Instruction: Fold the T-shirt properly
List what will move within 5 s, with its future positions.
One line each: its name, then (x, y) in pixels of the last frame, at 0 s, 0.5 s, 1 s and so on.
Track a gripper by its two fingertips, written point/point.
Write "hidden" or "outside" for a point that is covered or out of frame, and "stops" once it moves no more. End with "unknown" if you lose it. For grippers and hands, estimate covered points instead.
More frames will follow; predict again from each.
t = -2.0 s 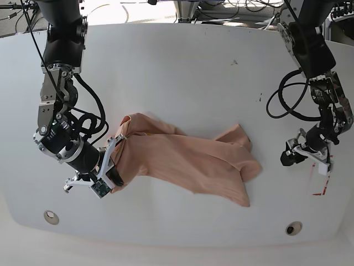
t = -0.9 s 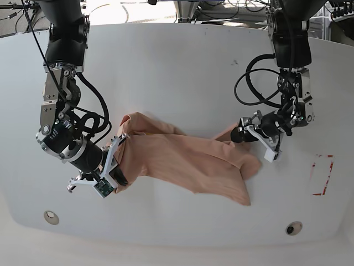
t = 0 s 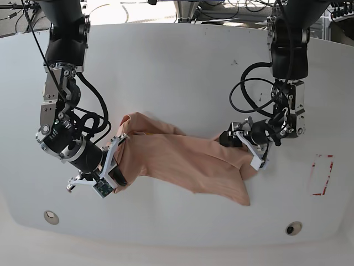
salmon pink T-shirt: (188, 158) (189, 158) (188, 158) (190, 160) (197, 164) (206, 202) (238, 248) (235, 262) (219, 256) (214, 221) (211, 188)
robot's left gripper: (238, 144)/(224, 144) (225, 138)/(224, 138) (225, 137)/(225, 137) (255, 142)/(254, 142) (300, 182)/(300, 182) (351, 239)/(350, 239) outside outside outside outside outside
robot's right gripper: (123, 185)/(122, 186) (126, 186)/(125, 187) (121, 188)/(120, 189) (114, 190)/(113, 190) (98, 202)/(97, 203) (82, 246)/(81, 247) outside outside outside (76, 246)/(75, 246) (84, 180)/(83, 181)

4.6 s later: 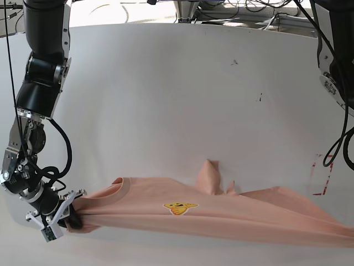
salmon pink T-shirt: (213, 212) (211, 183) (209, 153) (207, 123) (210, 116) (210, 116) (215, 115) stops
robot's left gripper: outside outside/(353, 183) (346, 118)/(346, 118) (342, 94)/(342, 94) (333, 87)/(325, 89) (338, 90)/(326, 91) (334, 73)/(323, 73) (342, 83)/(330, 82) (338, 146)/(325, 146) (330, 174)/(317, 178) (312, 165)/(299, 168)
robot's right gripper: (77, 230)/(76, 230) (86, 168)/(85, 169) (90, 134)/(89, 134) (92, 118)/(91, 118) (96, 116)/(95, 117) (98, 122)/(97, 122) (99, 128)/(98, 128) (99, 128)/(98, 128) (98, 128)/(97, 128) (98, 131)/(97, 132) (97, 135)/(96, 135)

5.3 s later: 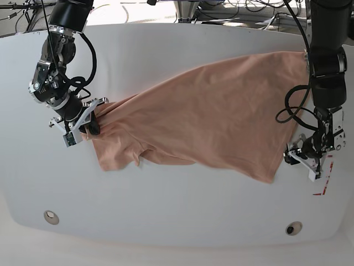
salmon pink T-shirt: (215, 115) (215, 115) (214, 115) (213, 115) (213, 115) (215, 116) (222, 129) (224, 160) (203, 208) (196, 252) (196, 249)
robot's left gripper: (301, 162)/(289, 165) (282, 165)/(270, 167) (272, 167)/(260, 168) (265, 166)/(264, 166) (264, 166)/(264, 166) (271, 164)/(271, 164) (293, 174)/(292, 174) (314, 211)/(314, 211) (336, 263)/(335, 263) outside outside
robot's right gripper: (97, 135)/(96, 135) (97, 135)/(96, 136) (97, 135)/(96, 136) (97, 139)/(95, 139) (96, 139)/(95, 139) (96, 139)/(95, 139) (95, 147)/(94, 147) (82, 186)/(81, 186) (61, 241)/(60, 241) outside outside

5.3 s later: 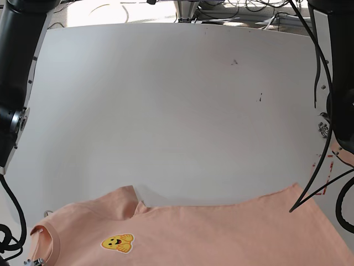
salmon pink T-shirt: (196, 248) (194, 209) (196, 168) (195, 142) (193, 131) (190, 120) (186, 111) (185, 109) stops
robot's left gripper: outside outside (341, 190)/(340, 190) (331, 134)/(330, 134) (334, 110)/(334, 110) (339, 92)/(338, 92) (337, 88)/(336, 88) (331, 101)/(330, 101) (336, 116)/(325, 114) (325, 122)/(313, 120) (298, 98)/(286, 94)
robot's right gripper: outside (49, 245)/(47, 245) (68, 176)/(67, 177) (80, 138)/(79, 138) (87, 107)/(86, 108) (97, 78)/(96, 78) (96, 68)/(95, 69) (96, 65)/(93, 66) (108, 61)/(79, 75) (95, 81)/(66, 90) (87, 66)/(73, 69)

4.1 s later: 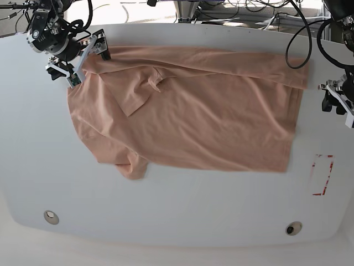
robot's left gripper: (337, 118)/(325, 116) (312, 116)/(300, 112) (301, 98)/(289, 94) (300, 99)/(289, 97) (301, 96)/(290, 93) (300, 97)/(288, 95) (302, 97)/(290, 95) (302, 97)/(291, 95) (302, 97)/(291, 95) (305, 97)/(293, 94) (306, 91)/(295, 89)
robot's right gripper: (106, 62)/(77, 76) (95, 87)/(70, 94) (88, 59)/(75, 62) (89, 53)/(76, 55) (86, 53)/(73, 55) (88, 50)/(75, 56) (71, 46)/(59, 54) (71, 60)/(59, 70) (92, 66)/(79, 73) (96, 74)/(83, 80) (83, 73)/(69, 79)

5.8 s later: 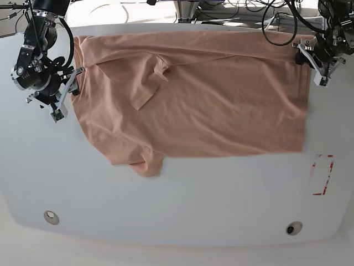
robot's left gripper: (311, 70)/(300, 67) (323, 97)/(310, 93) (337, 130)/(320, 125) (342, 150)/(325, 145) (341, 153)/(323, 149) (338, 158)/(324, 160) (323, 159)/(311, 163) (312, 146)/(299, 150) (305, 148)/(293, 152) (287, 150)/(286, 150) (292, 158)/(291, 158)
robot's right gripper: (77, 95)/(63, 101) (84, 131)/(70, 135) (92, 156)/(73, 157) (105, 149)/(87, 150) (122, 150)/(104, 151) (128, 150)/(115, 151) (123, 148)/(123, 148) (123, 148)/(123, 148) (120, 148)/(120, 148) (119, 150)/(118, 150) (105, 162)/(105, 162)

